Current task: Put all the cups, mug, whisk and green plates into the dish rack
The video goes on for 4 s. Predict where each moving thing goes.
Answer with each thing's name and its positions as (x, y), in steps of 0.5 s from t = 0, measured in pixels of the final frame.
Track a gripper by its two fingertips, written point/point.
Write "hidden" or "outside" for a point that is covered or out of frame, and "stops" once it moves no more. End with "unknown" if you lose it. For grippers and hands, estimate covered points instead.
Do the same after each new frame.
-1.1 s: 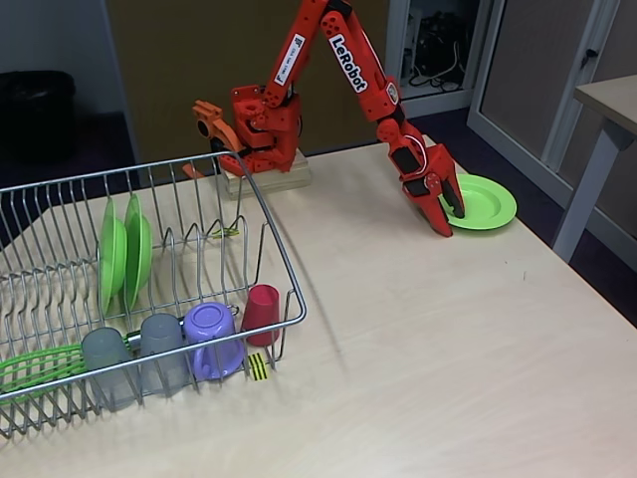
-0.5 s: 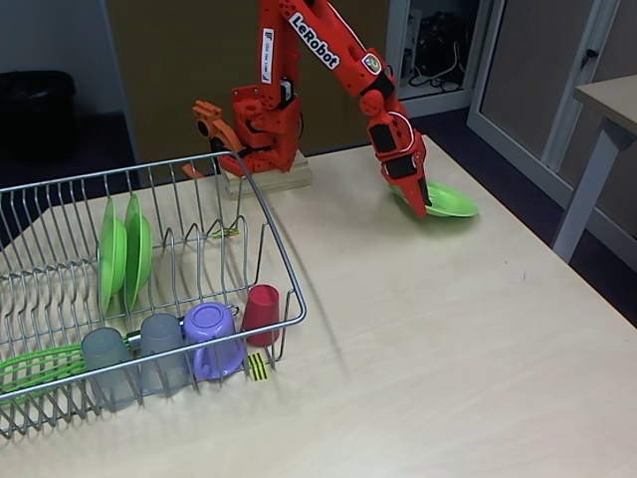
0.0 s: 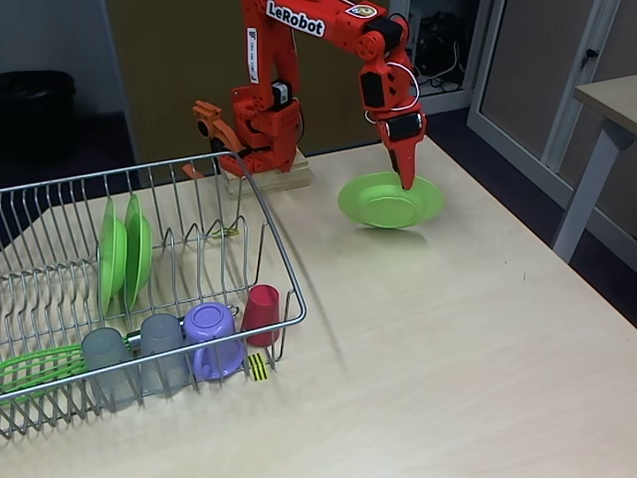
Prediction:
green plastic plate: (390, 200) (387, 155) (291, 161) (207, 206) (190, 231) (191, 240) (198, 246) stops
gripper: (408, 184)/(408, 184) (411, 131)/(411, 131) (283, 95)/(283, 95) (198, 175)/(198, 175) (187, 197)/(177, 194) (282, 154)/(284, 143) (372, 188)/(372, 188) (346, 196)/(349, 195) (344, 190)/(344, 190)

